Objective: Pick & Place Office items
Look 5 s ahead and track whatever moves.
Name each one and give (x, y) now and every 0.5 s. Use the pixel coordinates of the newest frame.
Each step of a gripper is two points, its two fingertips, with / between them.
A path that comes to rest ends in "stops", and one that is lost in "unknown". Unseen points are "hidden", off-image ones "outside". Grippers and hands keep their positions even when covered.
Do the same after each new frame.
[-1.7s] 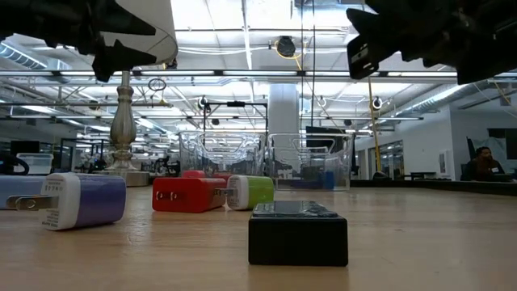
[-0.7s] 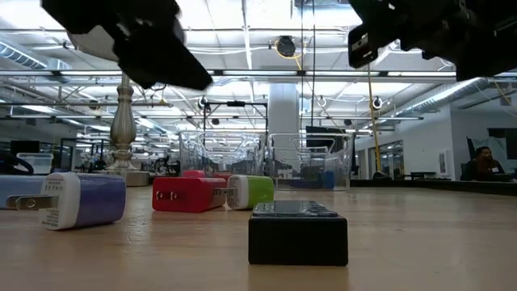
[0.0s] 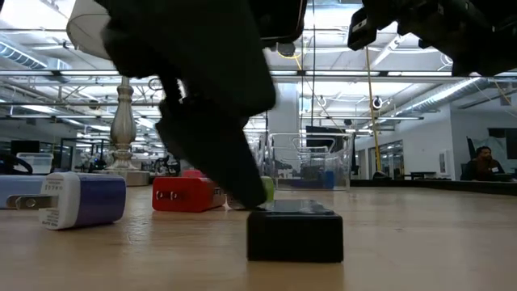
black digital clock: (295, 231) (260, 213) (245, 210) (244, 213) (244, 212) (242, 208) (233, 203) (224, 200) stops
red charger: (189, 195) (189, 195) (189, 195) (189, 195) (189, 194) (188, 194) (187, 193) hidden (195, 191) (199, 190) (202, 190)
robot's left gripper: (258, 194)/(259, 101) (199, 227)/(197, 222) (205, 209)/(224, 195) (223, 195)/(262, 177) (228, 210)/(271, 192) (187, 218)/(214, 224) (173, 223)/(180, 240) (198, 212)/(193, 236) (210, 183)/(181, 215) (257, 182)/(217, 210) (236, 196)/(191, 221)

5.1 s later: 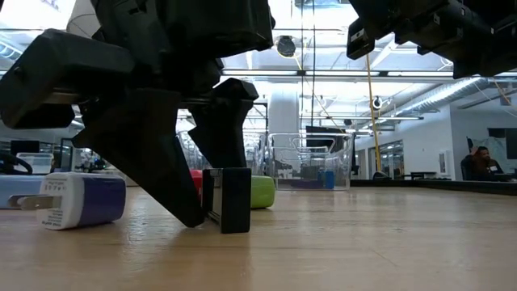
black digital clock: (227, 200) (244, 196) (258, 191) (253, 65) (246, 26) (258, 54) (280, 71) (292, 74) stops
robot's left gripper: (236, 196)/(191, 221) (226, 202)/(212, 211) (236, 197)/(235, 201) (234, 77)/(233, 76) (240, 41)/(241, 37) (256, 65)/(258, 59) (280, 94)/(283, 89) (283, 94)/(286, 90) stops
robot's right gripper: outside outside outside (345, 30)/(339, 37) (349, 41)/(344, 47) (328, 63)/(325, 72) (322, 50)/(315, 69) (324, 40)/(314, 61) (304, 58)/(298, 75) (302, 54)/(297, 70) (302, 62)/(299, 71)

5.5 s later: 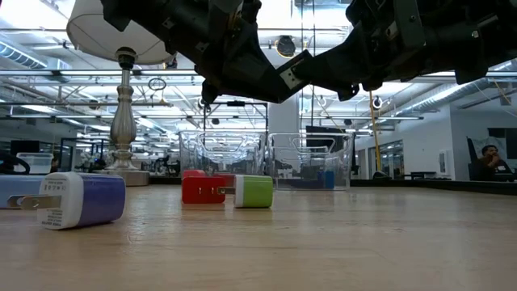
black digital clock: (292, 76) (292, 76) (292, 78) (303, 72) (313, 67) (323, 61) (323, 98) (323, 134) (320, 155) (317, 172) (319, 180)
robot's left gripper: (283, 96)/(288, 90) (284, 94)/(290, 85) (281, 96)/(289, 80) (256, 22)/outside (222, 35)/(219, 13) (188, 25)/outside (183, 34)/(174, 10) stops
robot's right gripper: (301, 65)/(300, 69) (301, 65)/(300, 68) (302, 67)/(300, 71) (310, 53)/(308, 57) (328, 47)/(325, 52) (329, 55)/(329, 58) (331, 99)/(333, 100) (338, 116)/(341, 117) (338, 118)/(342, 118) (338, 119)/(343, 119) (332, 108)/(338, 110)

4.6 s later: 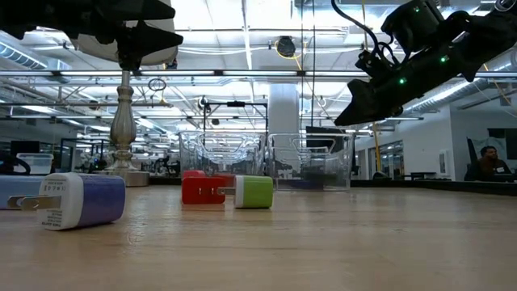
green and white charger: (252, 192) (252, 192) (252, 192) (252, 192) (252, 192) (252, 192) (250, 192) (255, 180) (272, 124) (277, 88) (280, 64)
robot's left gripper: (184, 37)/(176, 12) (184, 37)/(176, 11) (184, 37)/(176, 11) (184, 37)/(177, 12) (186, 42)/(181, 18) (186, 42)/(181, 18) (186, 42)/(181, 18) (187, 30)/outside (203, 55)/(201, 23) (218, 76)/(222, 45) (258, 74)/(266, 42)
robot's right gripper: (338, 119)/(343, 119) (330, 103)/(336, 105) (322, 59)/(319, 70) (327, 54)/(314, 67) (281, 142)/(270, 144) (267, 184)/(258, 177) (264, 177)/(260, 174) (267, 166)/(261, 162) (289, 111)/(286, 107) (295, 83)/(295, 78) (293, 65)/(294, 60)

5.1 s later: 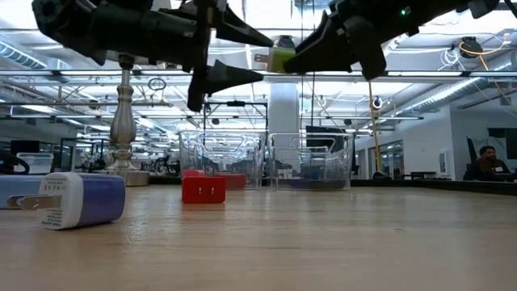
green and white charger: (280, 61) (280, 59) (279, 58) (280, 58) (279, 57) (280, 56) (284, 52) (286, 45) (288, 37) stops
robot's left gripper: (263, 74)/(272, 42) (280, 66)/(288, 32) (281, 64)/(286, 44) (281, 64)/(286, 44) (279, 62)/(284, 45) (279, 61)/(284, 43) (286, 55)/(290, 39) (287, 54)/(291, 39) (289, 39)/(292, 22) stops
robot's right gripper: (292, 61)/(293, 56) (291, 59)/(292, 54) (292, 60)/(293, 55) (291, 61)/(294, 57) (332, 34)/(328, 42) (384, 39)/(376, 44) (410, 53)/(395, 66) (421, 44)/(402, 60) (433, 42)/(410, 57) (437, 48)/(415, 63) (426, 53)/(409, 67)

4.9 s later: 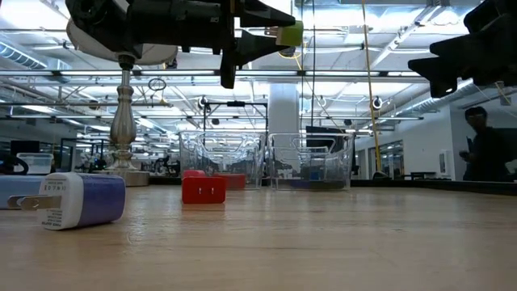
green and white charger: (288, 33) (288, 36) (283, 57) (271, 85) (245, 120) (234, 135) (227, 144) (222, 150) (219, 153) (229, 168) (246, 175)
robot's left gripper: (289, 39)/(292, 21) (290, 41)/(292, 23) (285, 57)/(289, 42) (273, 84)/(280, 74) (243, 125)/(252, 121) (228, 131)/(238, 128) (225, 145)/(235, 141) (220, 151)/(230, 147) (216, 154)/(227, 150) (218, 150)/(235, 144) (236, 130)/(252, 119)
robot's right gripper: (428, 53)/(410, 67) (416, 65)/(402, 76) (416, 67)/(402, 75) (415, 64)/(402, 72) (415, 63)/(402, 72) (415, 63)/(402, 72) (415, 63)/(402, 72) (415, 57)/(402, 67) stops

